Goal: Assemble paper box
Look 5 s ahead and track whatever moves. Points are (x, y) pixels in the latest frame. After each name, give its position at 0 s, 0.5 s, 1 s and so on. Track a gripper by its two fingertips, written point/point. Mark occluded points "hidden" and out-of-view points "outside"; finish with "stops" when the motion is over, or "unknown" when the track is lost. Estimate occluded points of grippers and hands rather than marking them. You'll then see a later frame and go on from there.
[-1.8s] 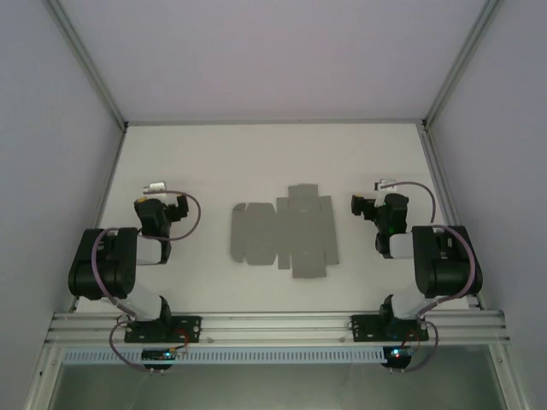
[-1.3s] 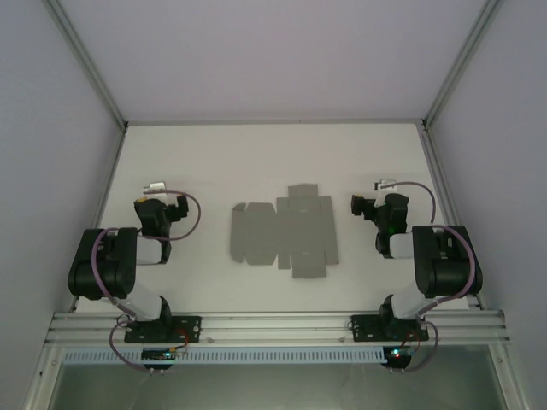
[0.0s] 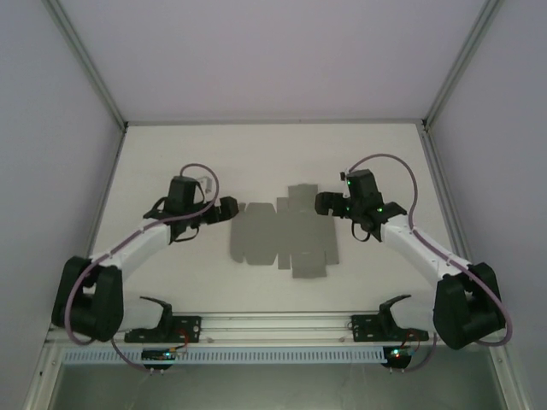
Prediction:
gray cardboard box: (285, 231) (285, 231) (293, 231) (290, 203) (288, 189) (287, 202) (282, 210) (281, 217) (280, 221) (280, 218) (280, 214)
robot's left gripper: (210, 209)/(234, 203) (232, 232)/(247, 227) (251, 221)/(251, 221) (240, 188)/(240, 188) (232, 185)/(234, 185) (200, 212)/(223, 203) (242, 177)/(260, 170) (261, 162)/(276, 154) (264, 174)/(271, 171) (264, 173)/(282, 172) (235, 179)/(261, 178)
robot's right gripper: (320, 201)/(347, 202) (319, 214)/(345, 216) (323, 214)/(348, 220) (332, 206)/(348, 210) (336, 201)/(336, 201) (327, 218)/(327, 217) (320, 195)/(321, 195) (316, 196)/(316, 195) stops

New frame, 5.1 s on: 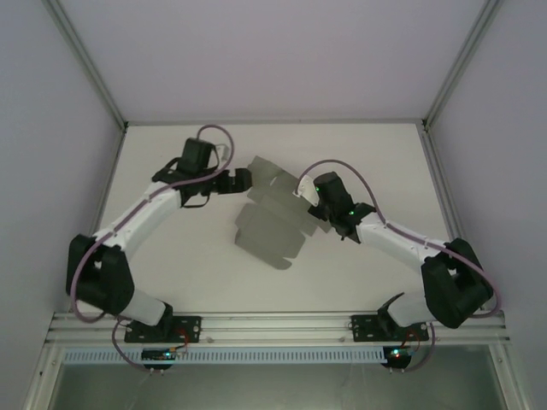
robot's left gripper: (222, 180)/(248, 177) (210, 201)/(236, 196) (242, 194)/(265, 195) (240, 197)/(265, 200) (202, 176)/(228, 171) (208, 182)/(232, 176) (236, 193)/(251, 193) (249, 195)/(261, 197) (253, 185)/(264, 188) (251, 189)/(262, 193) (260, 182)/(264, 184)
robot's right gripper: (317, 192)/(317, 192) (318, 193)/(318, 193) (317, 193)/(317, 193) (316, 194)/(316, 194) (307, 178)/(307, 178) (297, 179)/(297, 179) (298, 181)/(298, 181) (298, 183)/(298, 183) (299, 183)/(299, 183) (298, 182)/(298, 182) (295, 186)/(295, 186)

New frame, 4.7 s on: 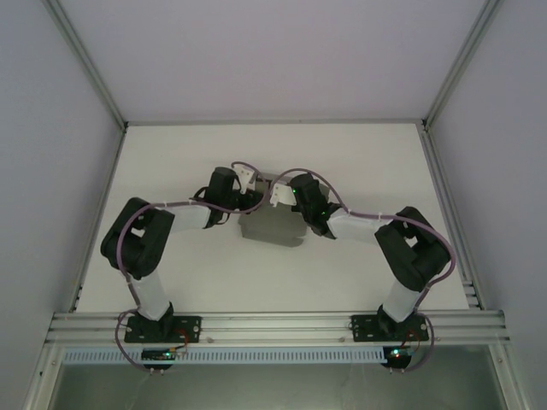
robot's left gripper: (252, 188)/(261, 191) (261, 181)/(262, 182) (251, 183)/(261, 185) (239, 188)/(257, 192) (252, 193)/(254, 193) (251, 187)/(252, 187) (247, 189)/(251, 190) (249, 188)/(253, 188) (248, 186)/(248, 186) (239, 188)/(251, 189) (251, 187)/(251, 187)

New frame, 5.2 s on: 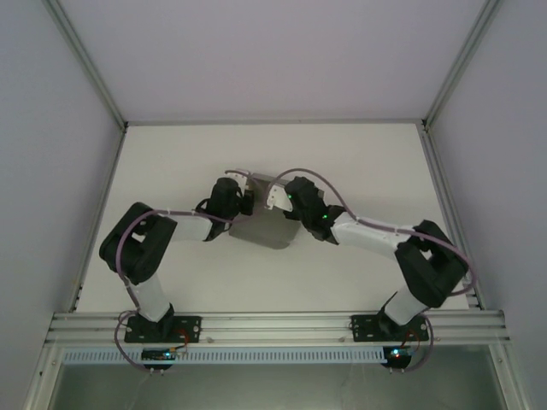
gray cardboard box: (273, 210) (273, 213) (273, 216) (273, 213) (269, 206) (268, 199) (268, 195) (268, 196) (266, 198) stops
robot's left gripper: (251, 188)/(251, 188) (253, 190)/(254, 190) (250, 191)/(254, 192) (253, 188)/(253, 189) (243, 181)/(243, 181) (240, 190)/(240, 190) (240, 183)/(240, 183) stops
robot's right gripper: (289, 199)/(295, 183) (287, 157)/(309, 140) (265, 184)/(281, 165) (269, 180)/(288, 162) (297, 169)/(325, 153) (285, 169)/(310, 158) (286, 165)/(314, 159) (312, 196)/(341, 190) (307, 187)/(335, 179) (288, 187)/(314, 173) (279, 183)/(307, 171)

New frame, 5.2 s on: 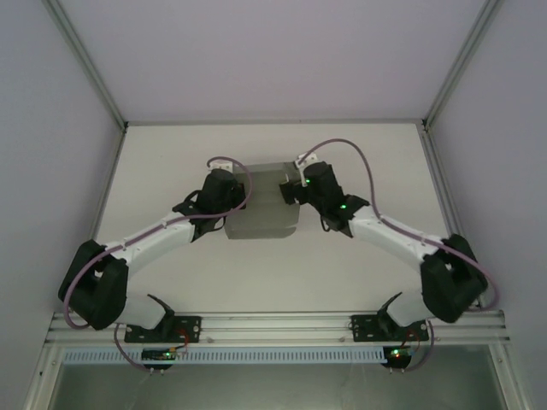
gray cardboard box: (263, 200) (267, 212) (269, 212) (267, 208) (273, 201) (281, 195) (284, 195) (277, 200) (264, 221) (257, 240) (262, 231)
robot's left gripper: (237, 183)/(237, 183) (242, 195)/(242, 195) (249, 192)/(249, 192) (251, 187)/(251, 187) (249, 188)/(249, 188) (253, 184)/(253, 184) (253, 186)/(253, 186) (251, 187)/(251, 187) (252, 200)/(252, 200) (252, 220)/(252, 220) (259, 212)/(260, 213)
robot's right gripper: (286, 182)/(315, 170) (332, 184)/(356, 177) (318, 191)/(329, 186) (298, 200)/(305, 194) (288, 192)/(299, 186) (304, 176)/(306, 176) (302, 179)/(310, 178) (283, 187)/(311, 177) (316, 183)/(346, 179) (334, 197)/(364, 195) (341, 199)/(371, 199)

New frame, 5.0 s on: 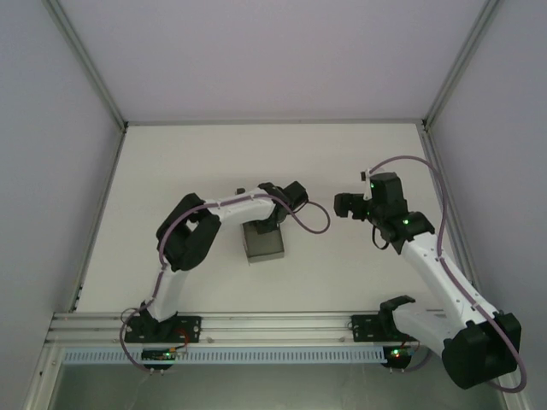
gray cardboard box: (262, 231) (264, 229) (264, 229) (264, 229) (264, 227) (271, 221) (279, 213) (282, 210) stops
robot's left gripper: (259, 213)/(260, 214) (260, 202)/(263, 214) (264, 161)/(280, 190) (171, 179)/(204, 177) (166, 210)/(197, 202) (166, 210)/(197, 202) (181, 206)/(210, 200) (224, 175)/(249, 186) (249, 171)/(264, 190) (253, 175)/(261, 191) (257, 189)/(259, 192)
robot's right gripper: (340, 199)/(371, 199) (340, 200)/(370, 199) (340, 199)/(370, 196) (278, 212)/(289, 191) (263, 213)/(265, 205) (291, 207)/(296, 204) (301, 228)/(309, 227) (303, 201)/(330, 193) (304, 197)/(320, 184) (308, 196)/(313, 190) (310, 195)/(311, 195)

